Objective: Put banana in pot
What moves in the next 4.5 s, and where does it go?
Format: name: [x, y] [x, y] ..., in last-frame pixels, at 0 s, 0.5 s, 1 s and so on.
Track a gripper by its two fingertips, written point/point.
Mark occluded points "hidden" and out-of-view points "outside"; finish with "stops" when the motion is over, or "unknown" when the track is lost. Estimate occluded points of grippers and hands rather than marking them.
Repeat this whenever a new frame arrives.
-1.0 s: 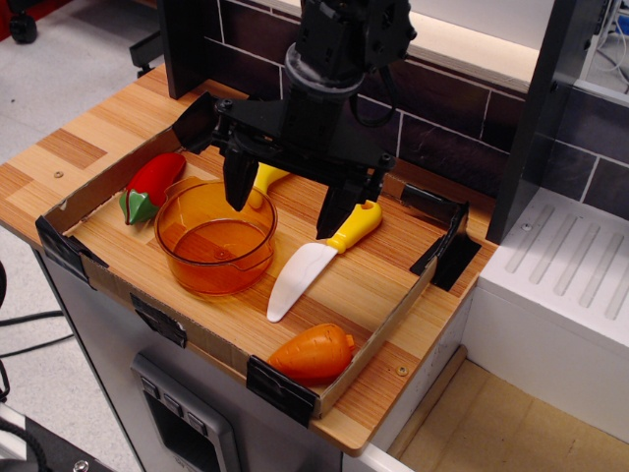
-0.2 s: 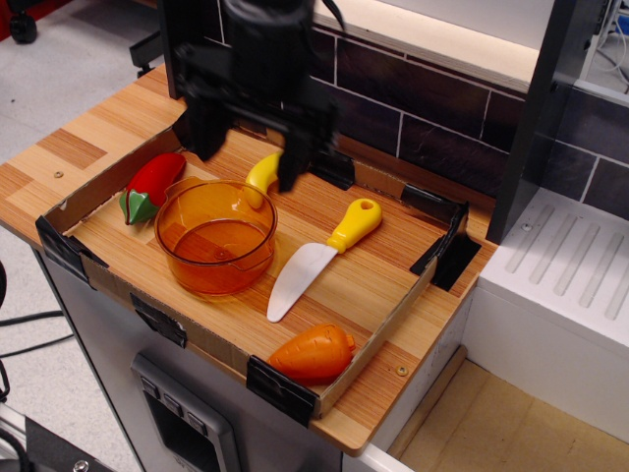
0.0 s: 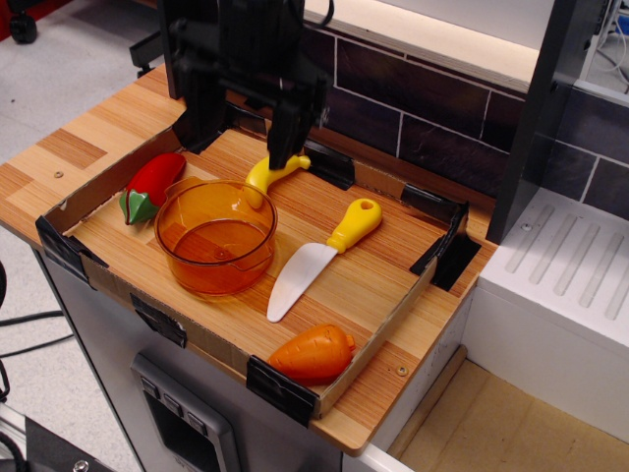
yellow toy banana: [268, 174] [268, 174] [268, 174] [269, 175] [271, 180] [276, 141] [280, 123] [244, 178] [216, 207] [201, 234]
black robot gripper: [200, 141]/[276, 168] [222, 137]/[281, 164] [243, 167]/[297, 197] [249, 176]/[296, 203] [254, 184]/[281, 200] [258, 143]/[290, 159] [260, 123]/[294, 140] [229, 176]/[259, 195] [203, 202]/[233, 223] [177, 167]/[232, 199]

